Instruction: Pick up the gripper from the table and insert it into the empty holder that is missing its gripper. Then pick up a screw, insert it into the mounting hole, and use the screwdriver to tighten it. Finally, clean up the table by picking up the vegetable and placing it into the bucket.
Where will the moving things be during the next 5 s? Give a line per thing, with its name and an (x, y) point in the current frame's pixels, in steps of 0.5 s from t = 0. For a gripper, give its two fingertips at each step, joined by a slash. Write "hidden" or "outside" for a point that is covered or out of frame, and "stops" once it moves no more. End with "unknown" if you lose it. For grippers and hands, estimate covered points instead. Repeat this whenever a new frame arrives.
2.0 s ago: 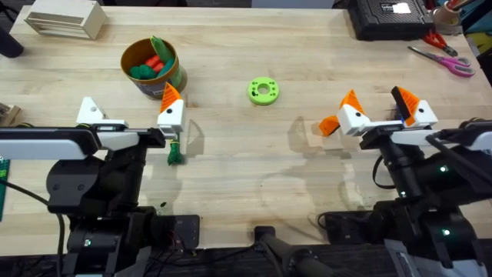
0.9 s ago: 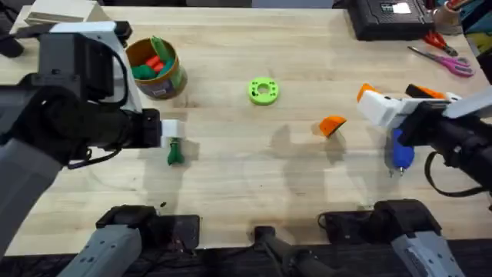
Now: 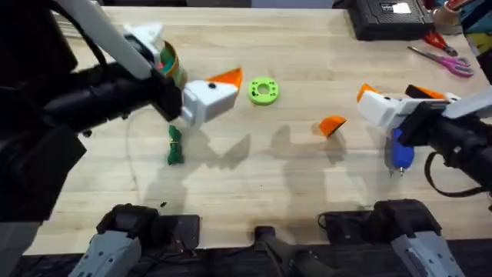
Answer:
orange gripper finger: (331, 125) (331, 125) (331, 125) (331, 125) (331, 125) (331, 125) (331, 125) (331, 115) (310, 84) (236, 120) (219, 125)
left gripper: (160, 26)/(241, 68) (175, 75)/(250, 121) (180, 96)/(245, 131) (181, 96)/(246, 132) (186, 99)/(249, 138) (196, 104)/(254, 151) (205, 110)/(258, 163) (212, 114)/(261, 173) (212, 114)/(261, 173) (211, 113)/(261, 172) (207, 110)/(259, 165)
right gripper: (364, 85)/(409, 85) (364, 85)/(409, 85) (364, 85)/(409, 85) (364, 85)/(409, 85) (361, 87)/(404, 88) (351, 101)/(381, 102) (340, 115)/(357, 115) (331, 117)/(337, 115) (315, 86)/(317, 81) (245, 118)/(249, 122) (225, 121)/(231, 128)

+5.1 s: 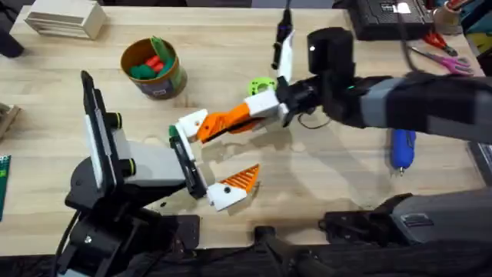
orange gripper finger: (217, 125) (208, 124) (205, 121) (204, 119) (207, 122) (217, 130) stops
left gripper: (207, 110)/(259, 164) (201, 107)/(256, 157) (197, 105)/(254, 152) (195, 104)/(253, 149) (230, 118)/(255, 154) (242, 129)/(260, 170) stops
right gripper: (222, 122)/(228, 129) (211, 119)/(217, 128) (206, 116)/(212, 125) (203, 113)/(209, 123) (198, 114)/(208, 130) (205, 102)/(220, 119) (232, 67)/(242, 85) (254, 54)/(272, 64) (252, 78)/(274, 78) (246, 97)/(263, 91) (249, 99)/(260, 92)

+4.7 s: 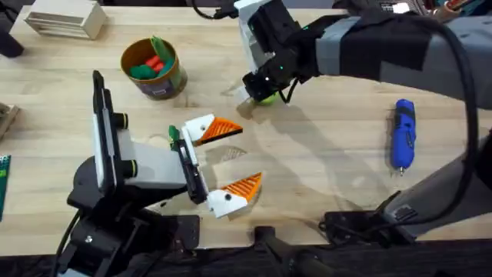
right gripper: (248, 101)/(261, 92) (251, 98)/(259, 92) (258, 88)/(263, 86) (252, 80)/(256, 78) (226, 91)/(230, 89) (212, 111)/(216, 109) (201, 127)/(205, 126) (201, 128)/(205, 126) (201, 129)/(205, 127) (200, 130)/(205, 127) (192, 138)/(203, 126)

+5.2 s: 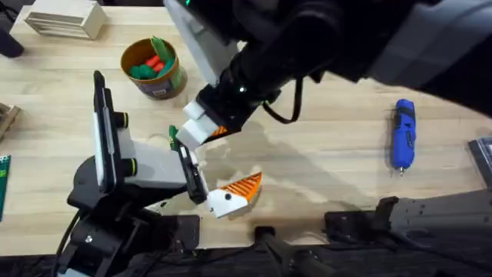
orange gripper finger: (218, 130) (224, 142) (228, 149) stops
blue electric screwdriver: (404, 136) (404, 136) (404, 136) (404, 136) (404, 136) (403, 136) (402, 136) (419, 123) (444, 75) (374, 54) (254, 64)
left gripper: (242, 129)/(261, 172) (247, 141)/(255, 158) (251, 148)/(251, 150) stops
right gripper: (187, 144)/(202, 125) (246, 145)/(273, 123) (306, 134)/(337, 117) (368, 114)/(403, 114) (401, 118)/(444, 125) (392, 124)/(425, 128) (393, 122)/(417, 125) (413, 106)/(431, 110) (454, 43)/(473, 50) (393, 16)/(412, 17) (240, 51)/(266, 24)

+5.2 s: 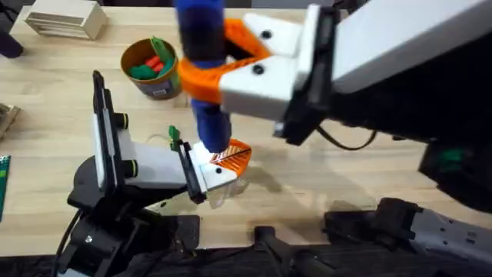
orange gripper finger: (228, 149) (228, 149) (228, 149) (228, 149) (228, 149) (228, 149) (228, 149) (228, 149) (228, 149) (228, 149) (222, 138)
small black screw: hidden (211, 150) (211, 150) (211, 150) (211, 150) (211, 150) (211, 150) (211, 150) (211, 150) (211, 150) (206, 137)
blue electric screwdriver: (205, 68) (184, 75) (183, 75) (184, 73) (187, 64) (191, 54) (193, 48) hidden hidden hidden (337, 76)
left gripper: (251, 148)/(251, 150) (251, 148)/(251, 150) (251, 148)/(251, 150) (251, 148)/(251, 150) (251, 148)/(251, 150) (251, 148)/(251, 150) (251, 148)/(251, 150) (251, 148)/(251, 150) (251, 148)/(251, 150) (251, 148)/(251, 150) (246, 137)/(257, 164)
right gripper: (179, 65)/(208, 27) (158, 73)/(183, 32) (158, 75)/(182, 34) (159, 73)/(182, 34) (160, 56)/(186, 21) (161, 38)/(190, 8) (195, 38)/(221, 14) (277, 64)/(292, 47) (323, 88)/(335, 64) (314, 108)/(337, 60) (310, 81)/(354, 43)

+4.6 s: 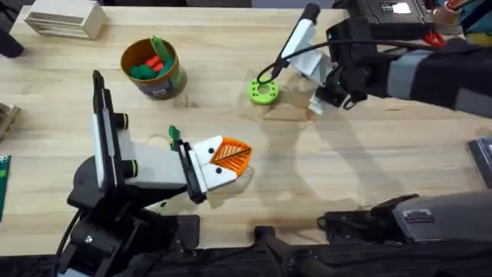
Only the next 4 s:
orange gripper finger: (228, 149) (221, 135) (192, 113) hidden hidden hidden hidden hidden hidden
small black screw: (211, 150) (205, 134) (176, 113) hidden hidden hidden hidden hidden hidden
green toy vegetable bundle: (175, 145) (175, 145) (175, 145) (175, 145) (175, 145) (175, 145) (170, 128) (162, 99) (153, 70)
left gripper: (251, 148)/(251, 150) (244, 134)/(258, 167) (215, 106)/(247, 138) (162, 110)/(213, 129) (143, 126)/(200, 132) (149, 136)/(204, 136) (149, 123)/(196, 121) (147, 97)/(180, 95) (144, 70)/(165, 69)
right gripper: (312, 111)/(338, 62) (310, 74)/(357, 38) (305, 78)/(354, 47) (301, 73)/(352, 41) (300, 70)/(352, 37) (300, 71)/(352, 38) (299, 72)/(351, 38) (298, 73)/(349, 40) (296, 74)/(347, 41)

